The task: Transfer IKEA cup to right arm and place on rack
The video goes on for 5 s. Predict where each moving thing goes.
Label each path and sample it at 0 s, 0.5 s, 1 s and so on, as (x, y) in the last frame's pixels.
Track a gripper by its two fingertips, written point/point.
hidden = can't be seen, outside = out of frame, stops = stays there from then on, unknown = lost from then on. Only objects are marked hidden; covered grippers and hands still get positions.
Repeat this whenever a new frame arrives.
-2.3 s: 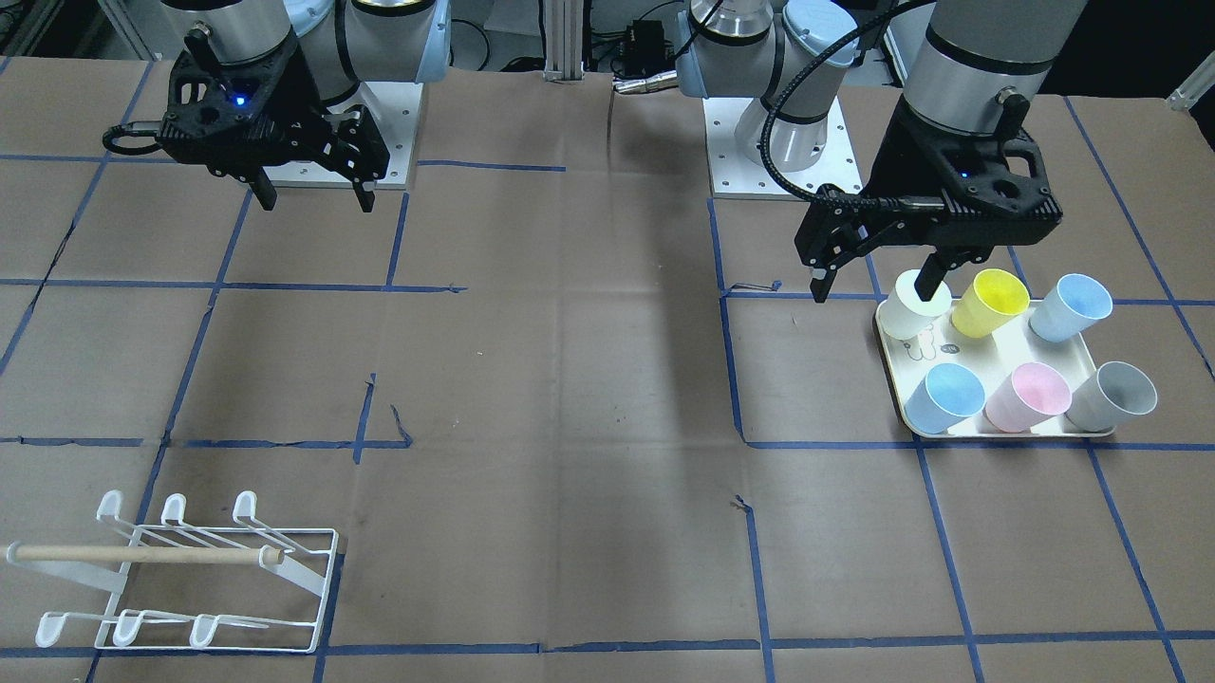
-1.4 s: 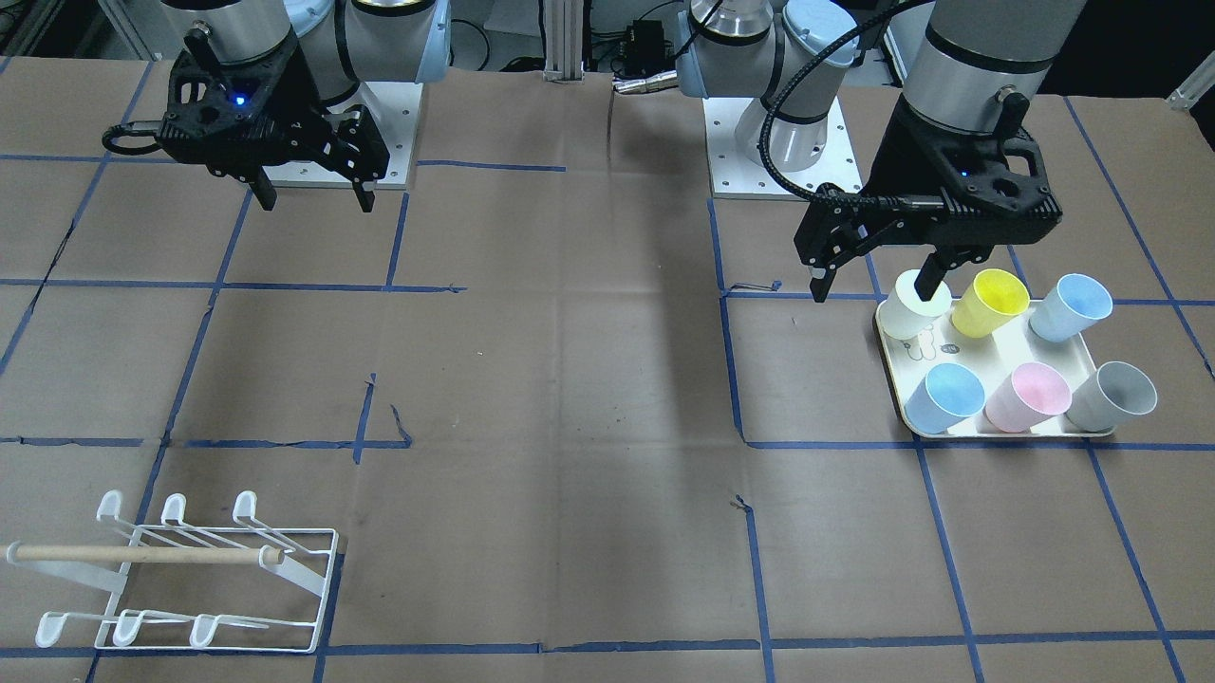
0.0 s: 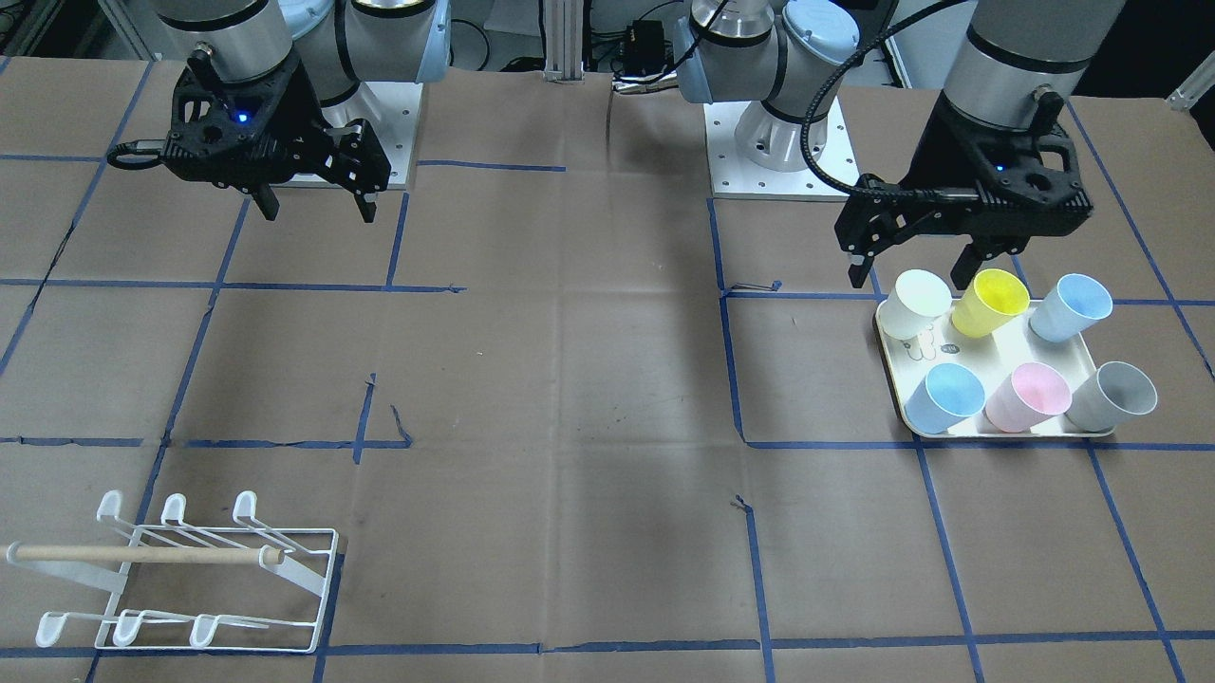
light blue cup: (944, 398) (944, 398) (944, 398) (944, 398) (944, 398) (944, 398) (944, 398) (944, 398) (944, 398) (962, 393) (996, 396)
robot's left gripper: (948, 285)/(855, 284) (1023, 271)/(934, 273) (1041, 281)/(958, 283) (1012, 325)/(936, 327) (982, 368)/(914, 372) (963, 382)/(898, 385) (958, 383)/(895, 385) (951, 384)/(899, 386) (930, 390)/(917, 391) (940, 389)/(939, 389) (994, 353)/(993, 353)
robot's right gripper: (368, 217)/(280, 215) (368, 217)/(280, 215) (369, 218)/(281, 216) (369, 219)/(281, 217) (369, 219)/(281, 217) (368, 218)/(280, 216) (368, 218)/(280, 216) (369, 219)/(282, 217) (371, 227)/(284, 224) (373, 235)/(286, 233) (429, 245)/(351, 251)

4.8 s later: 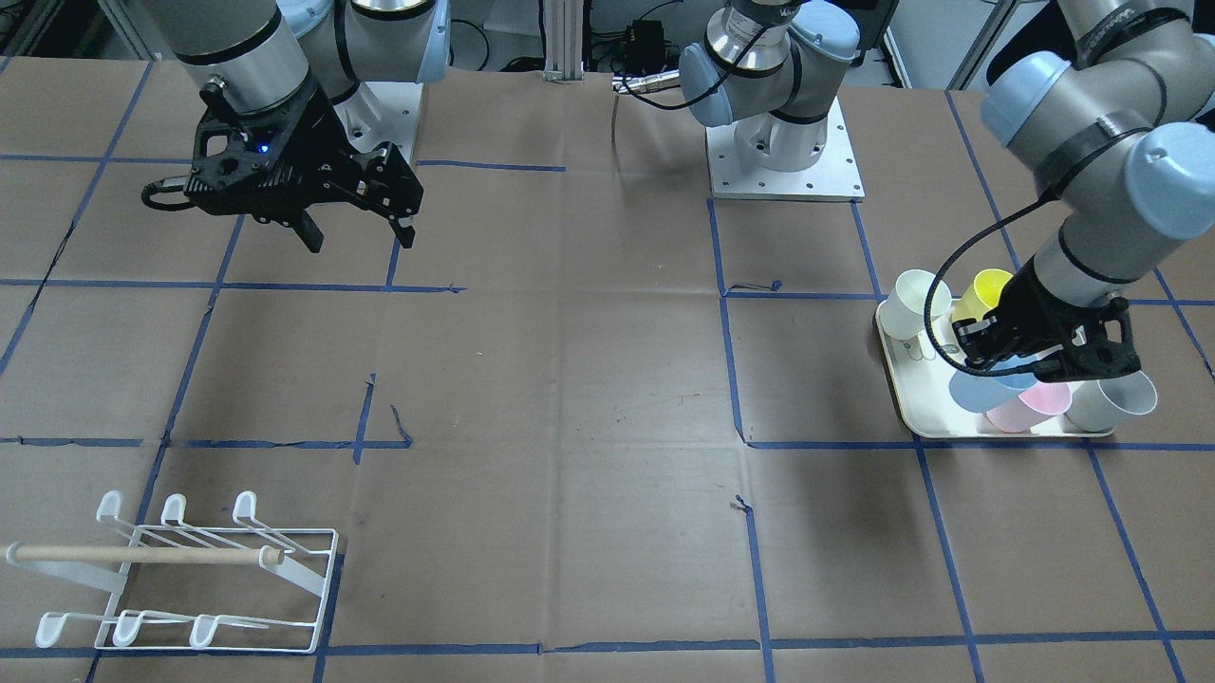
light blue cup: (989, 385) (1010, 420) (1030, 454) (1033, 488) (932, 512) (812, 484) (691, 457) (633, 433) (607, 417) stops
robot's left gripper: (973, 368)/(971, 368) (1032, 329)/(1030, 329) (1046, 371)/(1045, 371) (1020, 455)/(1018, 454) (915, 459)/(913, 458) (783, 416)/(782, 415) (682, 411)/(681, 409) (620, 380)/(618, 379) (608, 373)/(607, 372) stops
robot's right gripper: (406, 242)/(323, 246) (464, 257)/(395, 266) (486, 262)/(440, 271) (511, 246)/(483, 262) (516, 263)/(490, 283) (514, 303)/(487, 324) (519, 326)/(493, 339) (514, 337)/(498, 343) (513, 359)/(503, 364) (542, 397)/(530, 398) (563, 413)/(552, 409)

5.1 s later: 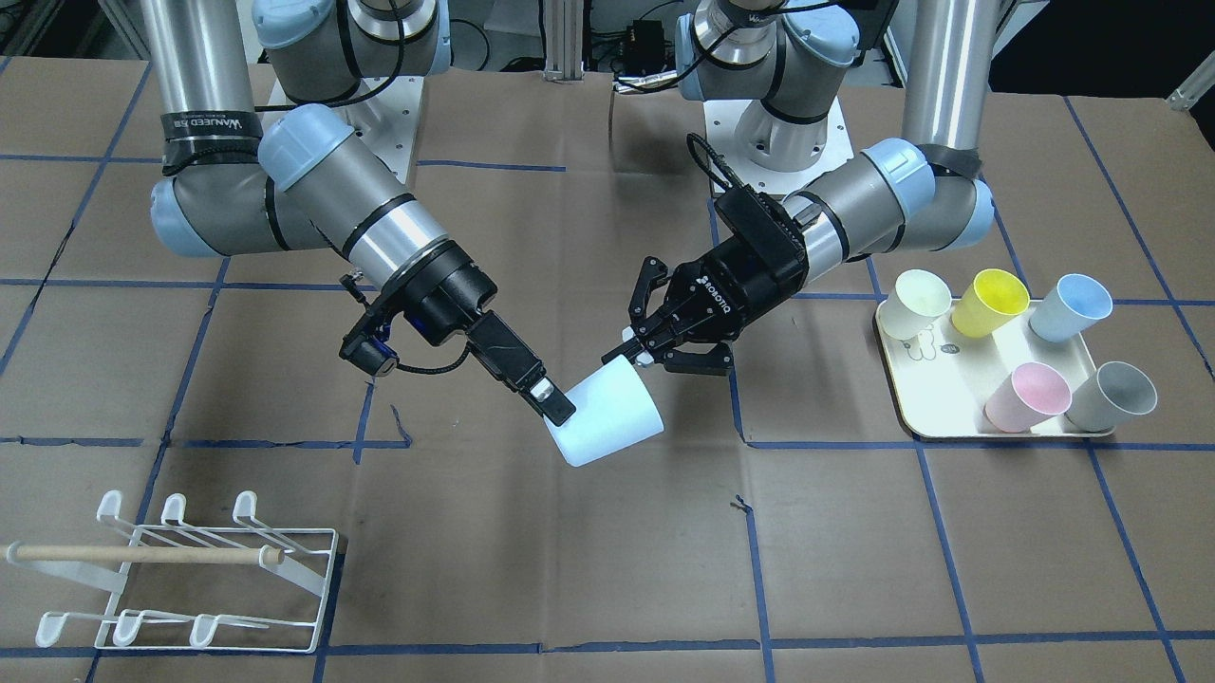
light blue cup: (604, 414) (604, 413) (604, 412) (604, 412) (604, 412) (606, 411) (607, 410) (606, 413) (554, 446) (435, 505) (294, 573)
robot's left gripper: (606, 370)/(605, 368) (606, 369)/(605, 367) (606, 368)/(604, 367) (605, 367)/(604, 366) (606, 368)/(605, 366) (609, 372)/(606, 368) (631, 392)/(597, 344) (663, 399)/(605, 323) (769, 403)/(698, 330) (879, 487)/(788, 418) (955, 556)/(847, 523)
robot's right gripper: (566, 415)/(554, 410) (582, 432)/(568, 425) (589, 433)/(574, 426) (604, 424)/(587, 418) (607, 425)/(591, 419) (610, 426)/(597, 420) (610, 426)/(597, 420) (609, 428)/(596, 422) (573, 452)/(559, 451) (465, 510)/(427, 525) (333, 571)/(261, 590)

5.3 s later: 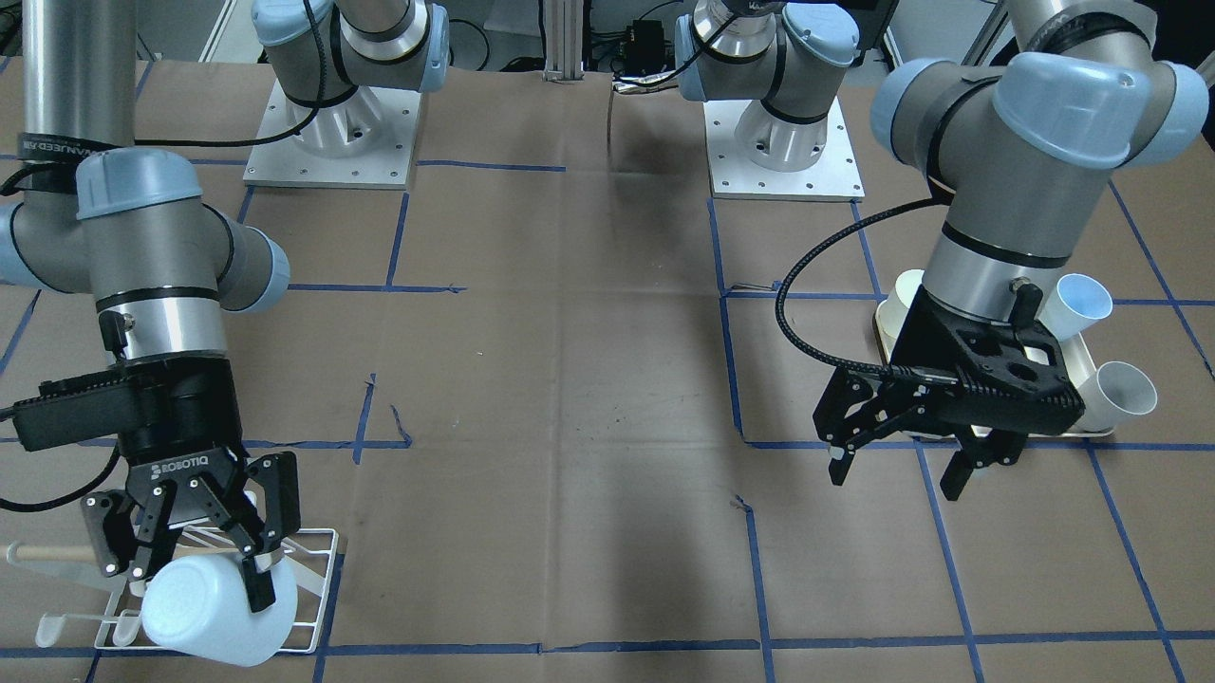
light blue cup: (218, 609) (194, 623) (170, 637) (155, 648) (189, 641) (223, 635) stops
robot's left gripper: (943, 496)/(841, 482) (923, 326)/(829, 323) (911, 264)/(820, 265) (899, 257)/(810, 262) (908, 237)/(823, 241) (954, 204)/(881, 207) (980, 217)/(910, 216) (976, 255)/(908, 251) (946, 288)/(884, 284) (928, 297)/(869, 293) (930, 297)/(876, 294)
robot's right gripper: (264, 603)/(179, 622) (214, 650)/(122, 667) (180, 663)/(91, 676) (193, 656)/(108, 669) (218, 640)/(137, 652) (241, 632)/(151, 645) (238, 629)/(129, 645) (211, 621)/(87, 639) (339, 554)/(229, 578) (404, 473)/(352, 479) (473, 385)/(449, 407)

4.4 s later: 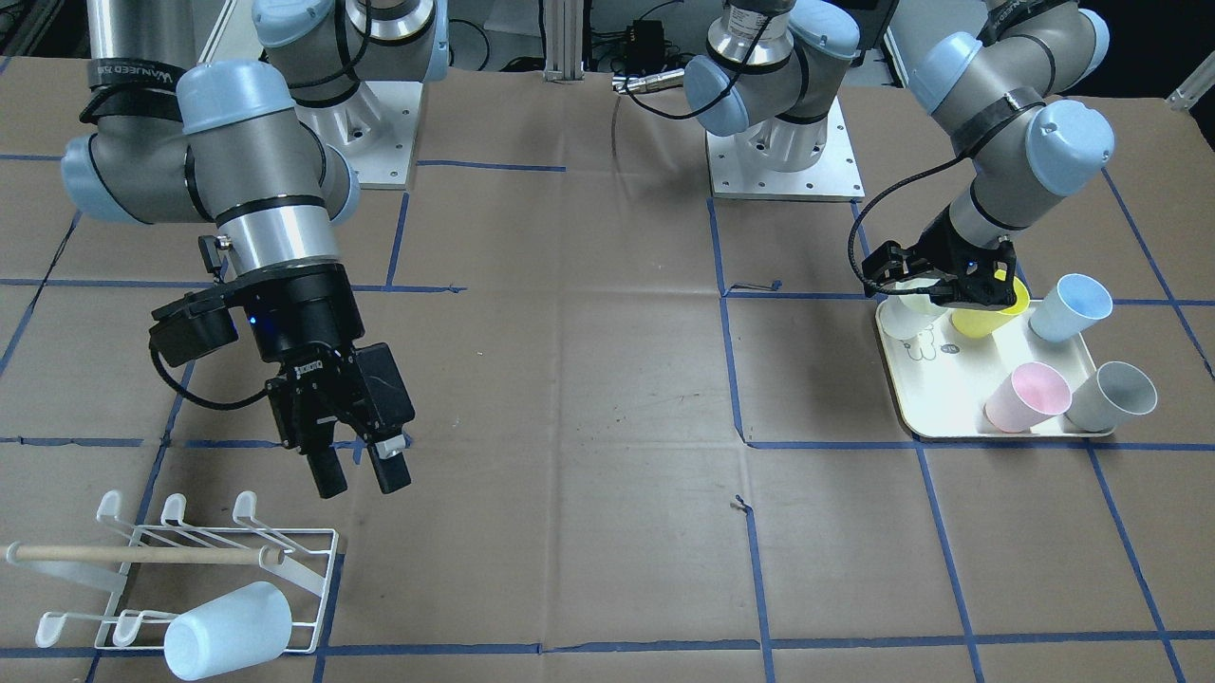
white cup: (915, 304) (915, 304) (920, 304) (937, 305) (987, 291) (1045, 284) (1011, 367) (978, 449) (942, 528) (815, 484) (692, 442)
robot's left gripper: (929, 296)/(869, 291) (932, 297)/(875, 294) (907, 298)/(887, 297) (907, 297)/(906, 297) (964, 271)/(962, 271) (1026, 254)/(1025, 254) (1013, 316)/(1011, 316) (1006, 406)/(1003, 405) (920, 471)/(918, 469) (795, 448)/(793, 446) (690, 401)/(688, 399)
robot's right gripper: (395, 490)/(336, 497) (465, 392)/(437, 414) (490, 372)/(474, 394) (487, 376)/(474, 396) (488, 380)/(474, 398) (487, 380)/(474, 398) (488, 381)/(474, 399) (505, 370)/(489, 391) (507, 370)/(491, 391) (512, 373)/(496, 390) (519, 371)/(512, 381)

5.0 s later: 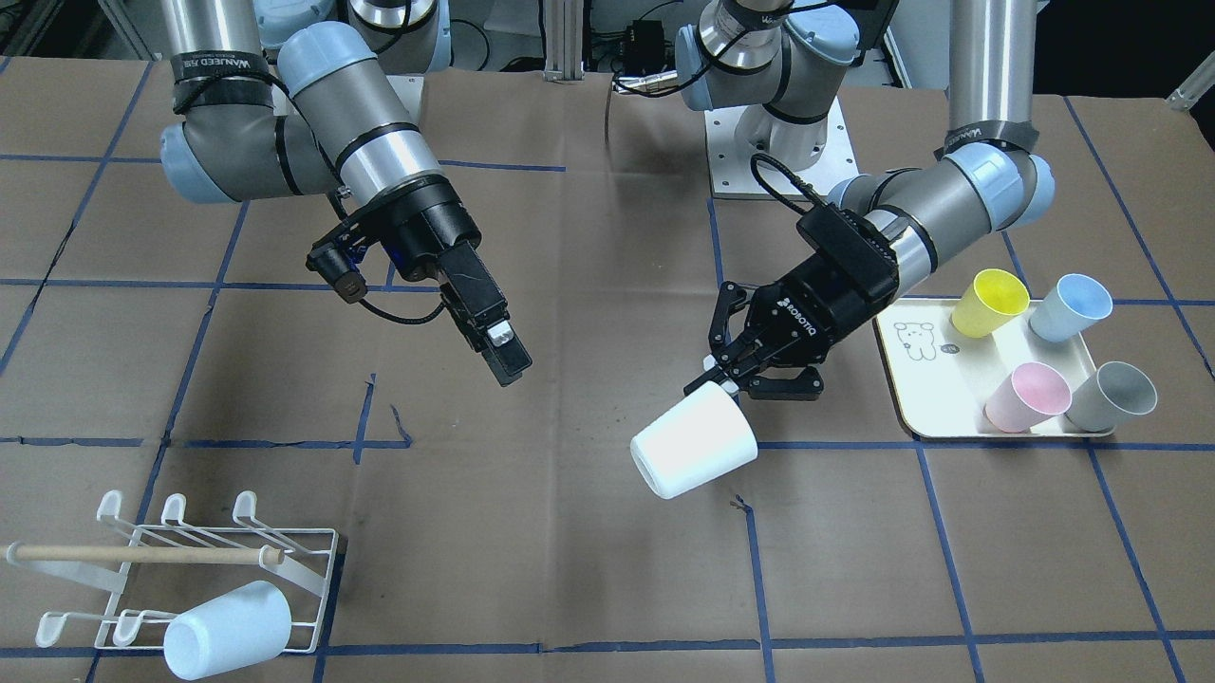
white cup: (693, 442) (675, 431) (657, 419) (638, 407) (636, 405) (636, 404) (637, 404) (639, 403) (632, 406) (608, 419) (584, 431)
robot's left gripper: (692, 402)/(691, 400) (659, 387)/(657, 385) (642, 374)/(641, 372) (635, 369)/(634, 367) (635, 368)/(634, 366) (635, 367)/(634, 365) (636, 366)/(635, 364) (638, 367)/(635, 363) (643, 375)/(634, 361) (679, 398)/(633, 334) (798, 402)/(728, 326)
robot's right gripper: (518, 371)/(511, 381) (549, 379)/(543, 383) (595, 395)/(583, 397) (606, 413)/(594, 412) (609, 423)/(597, 420) (629, 431)/(613, 427) (633, 433)/(617, 429) (638, 438)/(625, 435) (638, 438)/(625, 435) (639, 436)/(626, 433) (626, 443)/(613, 441)

